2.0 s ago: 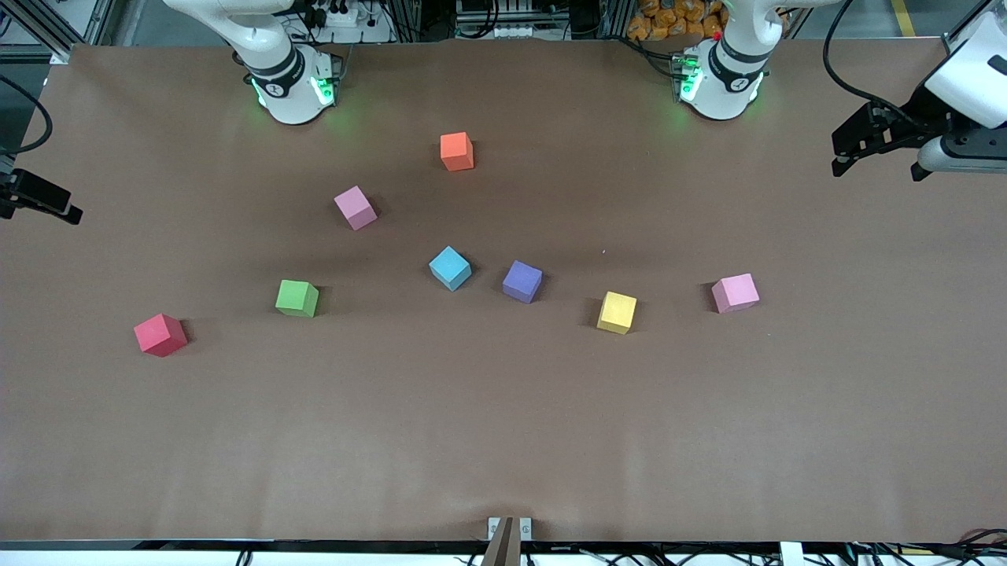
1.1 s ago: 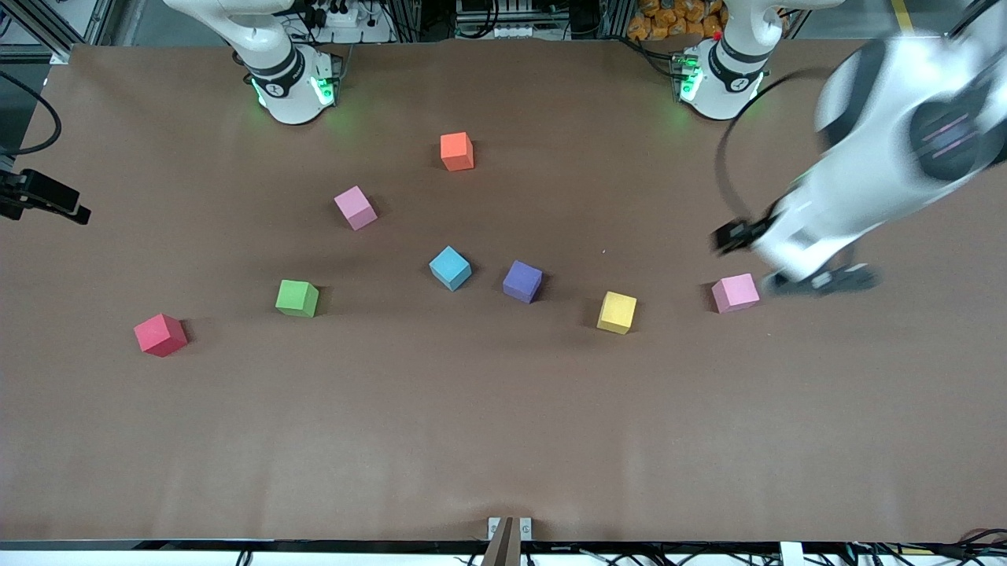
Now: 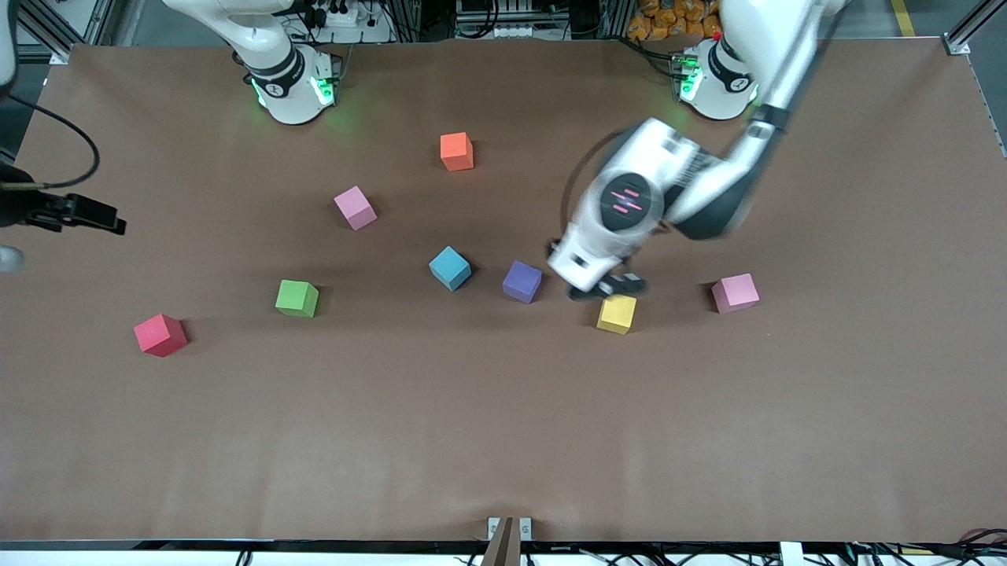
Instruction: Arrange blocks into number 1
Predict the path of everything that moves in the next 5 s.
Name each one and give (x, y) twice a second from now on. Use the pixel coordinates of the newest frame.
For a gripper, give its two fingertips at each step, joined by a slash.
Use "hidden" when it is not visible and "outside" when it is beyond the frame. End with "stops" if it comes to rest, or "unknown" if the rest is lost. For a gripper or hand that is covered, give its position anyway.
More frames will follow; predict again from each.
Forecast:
orange cube: (456, 151) (456, 151) hidden (456, 151) (456, 151) (452, 169) (449, 181) (448, 190) stops
robot's left gripper: (559, 255)/(605, 249) (484, 195)/(523, 183) (448, 164)/(486, 152) (434, 154)/(470, 145) (434, 158)/(470, 149) (440, 166)/(464, 160) (430, 200)/(455, 200) (430, 202)/(455, 204) (432, 200)/(456, 202) (431, 200)/(460, 202) (421, 204)/(460, 205)
robot's right gripper: (67, 227)/(125, 229) (134, 251)/(187, 250) (208, 278)/(254, 277) (245, 280)/(287, 280) (261, 284)/(302, 284) (270, 288)/(309, 288) (277, 289)/(314, 290) (285, 289)/(310, 291) (282, 292)/(307, 295) (281, 292)/(308, 295) (274, 288)/(299, 290)

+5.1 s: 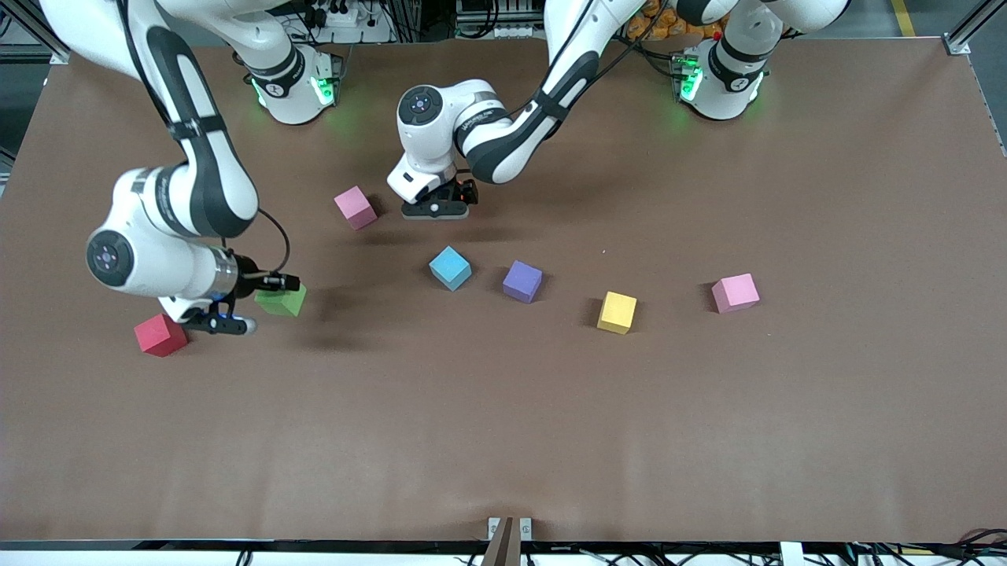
green cube: (282, 297) (306, 254) (349, 210) (392, 174) (426, 155) (435, 158) (442, 161) (449, 165) (452, 170) hidden hidden
robot's left gripper: (422, 209)/(461, 208) (440, 247)/(474, 225) (440, 269)/(467, 242) (442, 283)/(468, 256) (438, 287)/(464, 261) (441, 283)/(462, 264) (452, 294)/(472, 279) (477, 311)/(499, 300) (476, 308)/(498, 298) (475, 307)/(498, 297) (448, 275)/(472, 269)
robot's right gripper: (272, 283)/(297, 285) (289, 243)/(315, 242) (349, 194)/(375, 191) (389, 158)/(415, 156) (414, 141)/(438, 140) (425, 145)/(449, 145) (437, 151)/(460, 151) (440, 159)/(463, 159) (440, 164)/(464, 165) (434, 170)/(471, 172) (383, 175)/(424, 168)

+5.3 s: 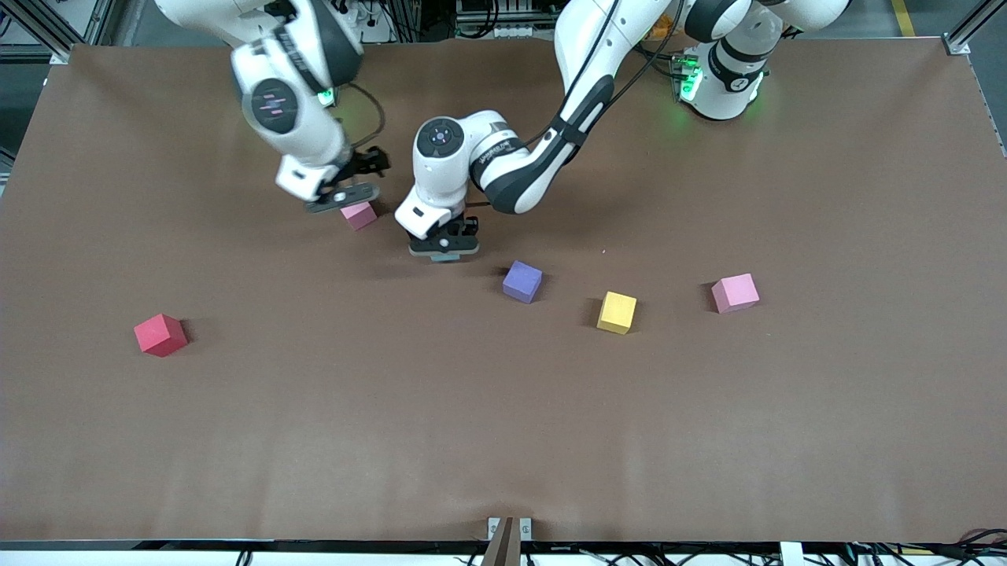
light blue cube: (447, 245) (446, 237) (446, 229) (445, 223) (444, 220) (444, 220) hidden hidden (444, 220) stops
pink cube: (356, 208) (356, 208) (356, 208) (356, 208) (356, 208) (356, 208) (356, 208) (356, 216) (358, 232) (379, 256) (419, 265)
robot's left gripper: (429, 247)/(453, 246) (426, 236)/(450, 237) (427, 231)/(451, 233) (426, 224)/(449, 226) (426, 222)/(452, 224) (416, 219)/(455, 219) (444, 264)/(485, 249) (500, 290)/(529, 259) (510, 298)/(533, 265) (514, 296)/(536, 263) (519, 289)/(532, 269)
robot's right gripper: (339, 185)/(380, 173) (291, 197)/(332, 187) (298, 194)/(335, 177) (314, 193)/(349, 177) (323, 200)/(357, 184) (327, 203)/(361, 187) (333, 208)/(367, 192) (340, 210)/(365, 197) (343, 226)/(364, 217) (364, 245)/(387, 242) (407, 254)/(431, 253)

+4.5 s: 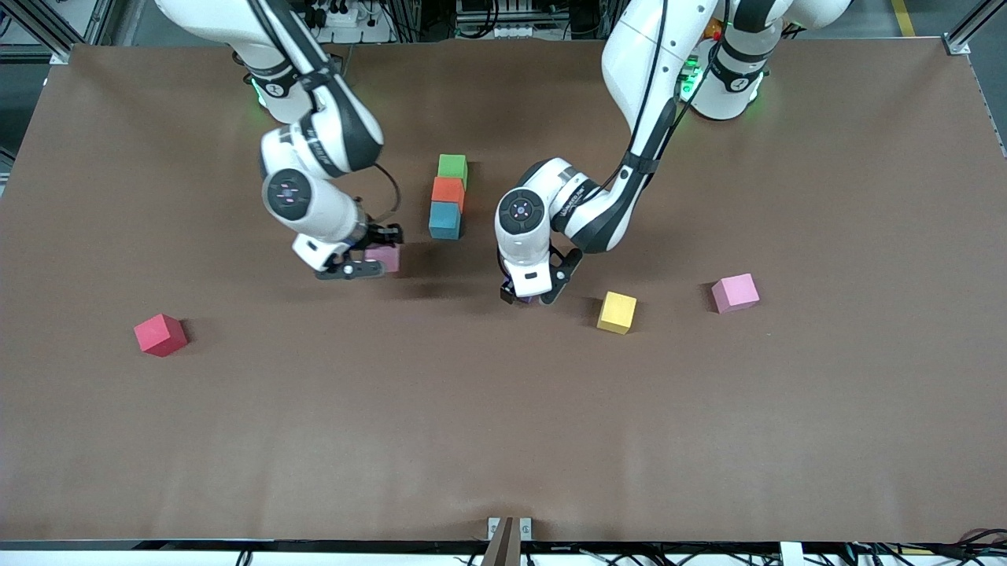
pink cube: (381, 258) (420, 265) (428, 259) (435, 252) stops
purple cube: (522, 281) hidden hidden (559, 278) (554, 274) (549, 269) hidden (452, 112) (452, 124) (452, 140) (453, 143)
robot's left gripper: (514, 295)/(536, 263) (518, 289)/(532, 269) (521, 283)/(538, 264) (540, 286)/(559, 268) (538, 280)/(559, 264) (517, 260)/(539, 246) (453, 158)/(477, 151) (437, 115)/(461, 113) (441, 120)/(463, 122) (440, 141)/(462, 143) (441, 144)/(464, 146)
robot's right gripper: (369, 246)/(392, 243) (410, 254)/(433, 253) (426, 245)/(449, 243) (427, 241)/(451, 239) (410, 240)/(450, 237) (344, 255)/(384, 244) (260, 264)/(304, 247) (151, 276)/(207, 268) (56, 239)/(112, 255) (24, 232)/(80, 247) (25, 226)/(81, 240)

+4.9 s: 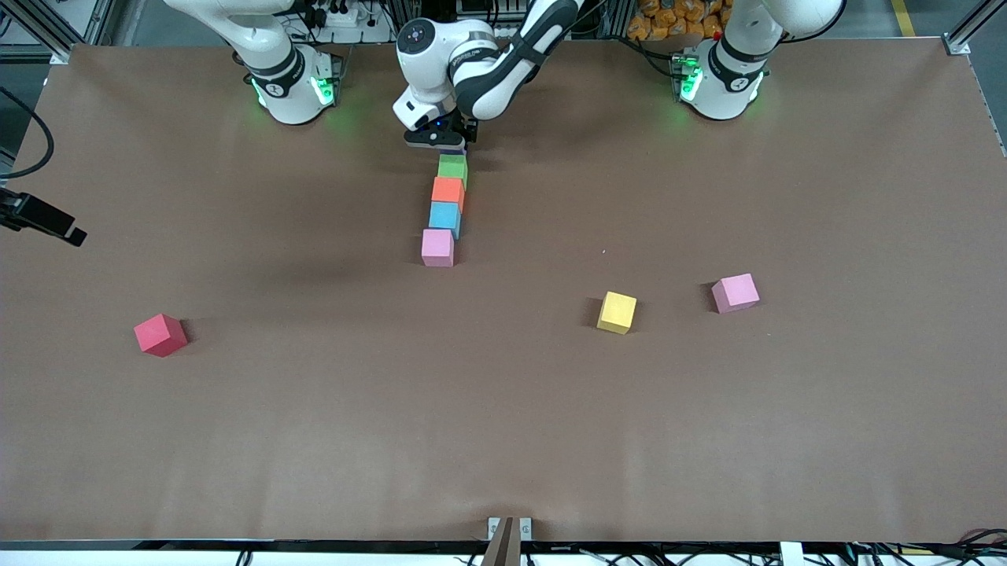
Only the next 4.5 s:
robot's left gripper: (441, 144)/(463, 145) (444, 149)/(466, 150) (446, 153)/(469, 154) (436, 150)/(471, 151) (423, 136)/(463, 135) (501, 247)/(549, 236) (648, 335)/(700, 320) (721, 308)/(780, 297) (812, 245)/(880, 238) (835, 177)/(908, 177)
robot's right gripper: (25, 226)/(80, 240) (25, 226)/(81, 239) (23, 226)/(81, 238) (23, 226)/(81, 238) (26, 222)/(84, 233) (32, 206)/(92, 214) (37, 200)/(97, 206) stops

